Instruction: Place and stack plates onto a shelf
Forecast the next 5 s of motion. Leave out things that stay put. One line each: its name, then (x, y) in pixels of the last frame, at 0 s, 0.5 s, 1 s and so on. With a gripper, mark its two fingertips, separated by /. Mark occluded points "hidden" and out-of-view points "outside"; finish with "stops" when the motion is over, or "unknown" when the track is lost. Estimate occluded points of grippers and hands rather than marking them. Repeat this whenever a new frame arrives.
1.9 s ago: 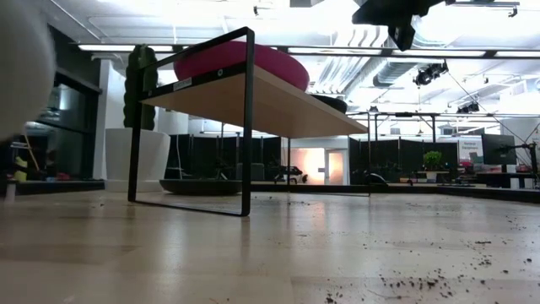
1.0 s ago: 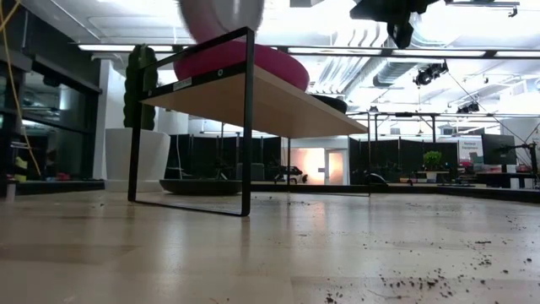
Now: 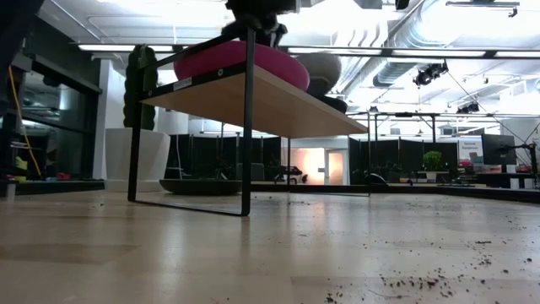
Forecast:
beige bowl: (310, 74) (316, 77) (318, 81) (316, 88) (316, 95) (316, 100) stops
robot's left gripper: (275, 80)/(275, 80) (277, 85)/(276, 85) (285, 84)/(284, 85) (282, 76)/(281, 78) (277, 34)/(279, 27) (270, 21)/(273, 6) outside outside outside outside outside
robot's right gripper: outside outside outside outside outside outside outside outside outside (530, 54)/(526, 70) outside

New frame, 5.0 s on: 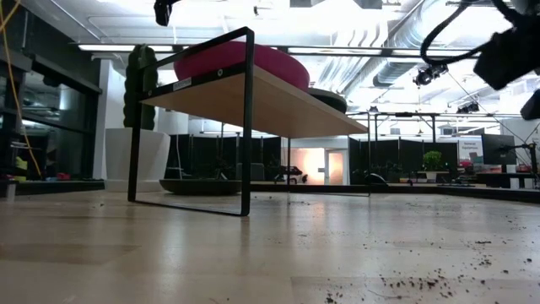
coral pink plate: hidden hidden hidden hidden hidden hidden hidden (305, 1) (257, 24) (242, 51) (244, 52)
robot's right gripper: outside outside outside outside outside outside outside (335, 1)/(335, 1) (300, 51)/(300, 51) (295, 65)/(296, 66) (294, 50)/(305, 67)

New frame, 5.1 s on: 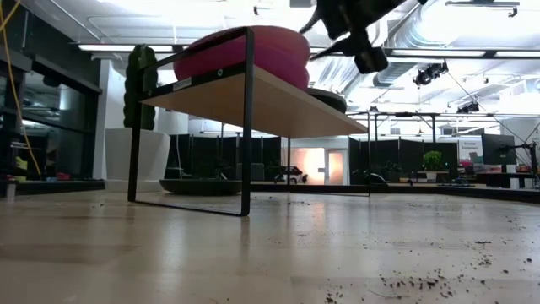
magenta plate: (241, 71) (241, 71) (241, 71) (243, 71) (245, 72) (245, 72) (245, 72) (245, 72) (254, 73) stops
coral pink plate: (245, 51) (245, 58) (245, 58) (245, 60) (246, 61) (246, 61) (246, 61) (246, 61) (257, 56) (257, 63) (257, 63)
robot's left gripper: outside outside outside outside outside outside (236, 20)/(237, 20) (243, 84)/(243, 84) (234, 89)/(234, 89) (210, 20)/(210, 20) outside
robot's right gripper: (298, 39)/(309, 59) outside/(324, 21) (284, 42)/(285, 43) (268, 75)/(268, 75) (283, 53)/(283, 53) (328, 75)/(328, 75) (365, 61)/(365, 61) (368, 55)/(368, 55) (366, 53)/(366, 53) (360, 49)/(360, 49) (319, 61)/(319, 61)

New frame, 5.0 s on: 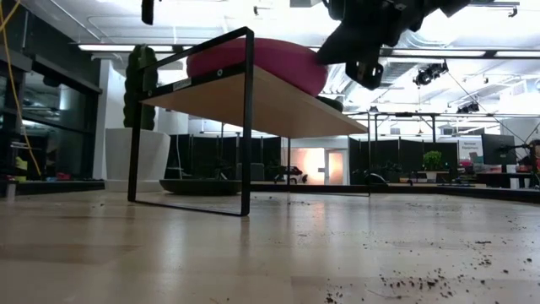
magenta plate: (256, 73) (247, 73) stops
robot's right gripper: (319, 61)/(319, 61) (305, 63)/(305, 63) (352, 49)/(352, 49) (381, 42)/(381, 42) (381, 48)/(381, 48) (381, 48)/(381, 48) (386, 54)/(386, 54) (387, 56)/(387, 56) (387, 56)/(387, 56) (391, 60)/(391, 60) (391, 60)/(391, 60)

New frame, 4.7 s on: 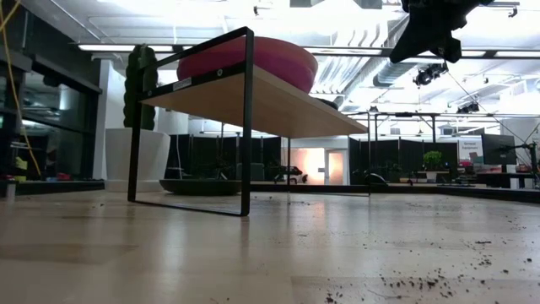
small dark bowl: hidden hidden (304, 71) (307, 84) (311, 100) stops
robot's left gripper: outside (275, 42)/(275, 42) (251, 77)/(251, 77) (252, 93)/(252, 93) (257, 97)/(259, 96) (255, 97)/(263, 92) (257, 87)/(267, 80) (249, 75)/(258, 69) (242, 23)/(249, 11) (199, 45)/(208, 33) (149, 123)/(165, 120)

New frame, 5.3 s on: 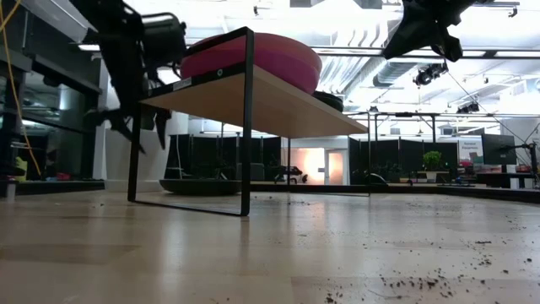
large dark green plate: (203, 187) (203, 187) (203, 187) (208, 187) (200, 146) (183, 115) hidden hidden hidden hidden hidden
robot's left gripper: (145, 152)/(162, 148) (150, 171)/(166, 166) (151, 190)/(166, 185) (161, 185)/(162, 185) (157, 145)/(157, 145) (143, 107)/(143, 107) (153, 47)/(153, 47) (198, 5)/(198, 5) outside outside (217, 27)/(217, 27)
robot's right gripper: (384, 56)/(384, 56) (384, 56)/(384, 56) (384, 56)/(384, 56) (384, 56)/(384, 56) (384, 56)/(384, 56) (384, 56)/(384, 56) (384, 56)/(384, 56) (384, 56)/(384, 56) (371, 39)/(372, 39) (374, 32)/(374, 32) (374, 33)/(374, 33)

